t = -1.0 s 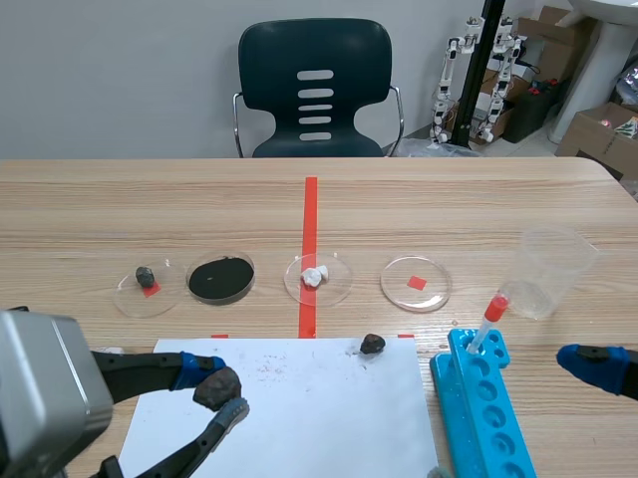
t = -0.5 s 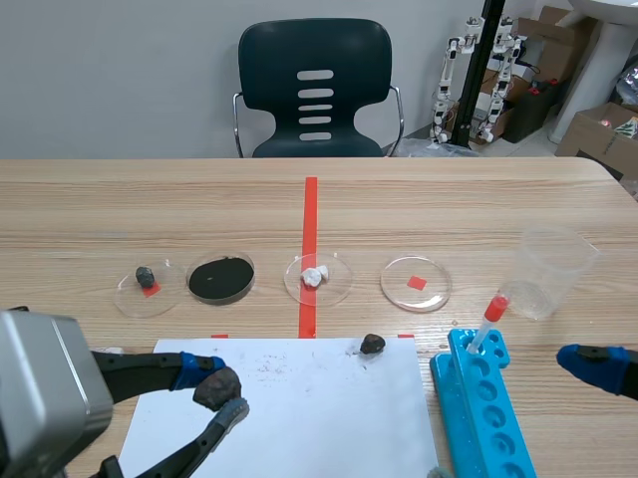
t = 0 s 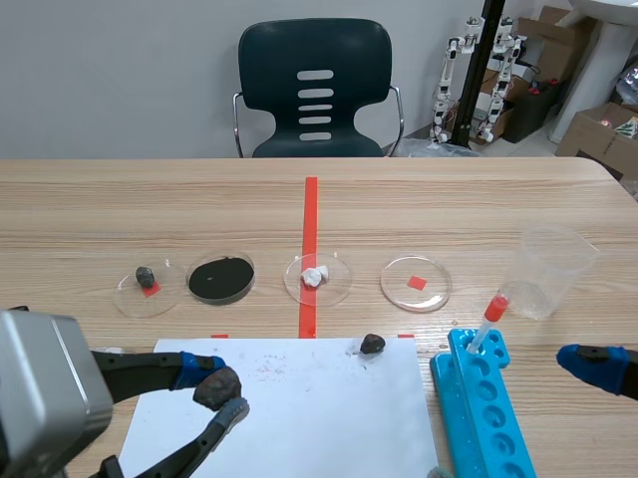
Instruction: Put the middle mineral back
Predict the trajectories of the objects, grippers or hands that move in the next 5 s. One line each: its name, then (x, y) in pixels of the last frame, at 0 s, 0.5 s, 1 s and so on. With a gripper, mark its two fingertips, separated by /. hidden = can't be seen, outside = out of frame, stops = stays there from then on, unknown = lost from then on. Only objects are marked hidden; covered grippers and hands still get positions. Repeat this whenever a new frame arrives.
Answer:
robot's left gripper: (221, 376)/(233, 397) (221, 377)/(233, 398) (228, 344)/(241, 356) (267, 331)/(281, 335) (277, 346)/(290, 348) (270, 355)/(282, 356) (263, 354)/(287, 356) (237, 349)/(314, 355) (244, 330)/(324, 337) stops

